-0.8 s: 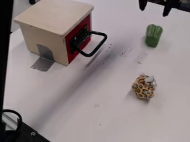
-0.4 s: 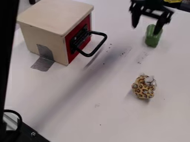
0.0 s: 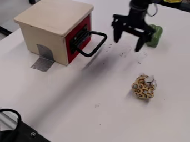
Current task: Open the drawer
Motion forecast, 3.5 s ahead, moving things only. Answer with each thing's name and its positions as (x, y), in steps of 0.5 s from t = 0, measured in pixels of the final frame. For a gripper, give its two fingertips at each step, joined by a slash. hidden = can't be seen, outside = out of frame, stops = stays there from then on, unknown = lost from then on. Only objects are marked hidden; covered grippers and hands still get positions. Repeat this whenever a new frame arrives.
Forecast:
wooden drawer with red front: (67, 36) (67, 36) (68, 36) (69, 36) (70, 37) (87, 43) (95, 45) (98, 46)
black robot gripper: (116, 43)/(136, 52) (100, 42)/(120, 51) (92, 45)/(109, 53) (95, 51)/(105, 56) (97, 55)/(102, 58) (116, 62)/(121, 64) (124, 63)/(130, 65) (126, 62)/(137, 67)

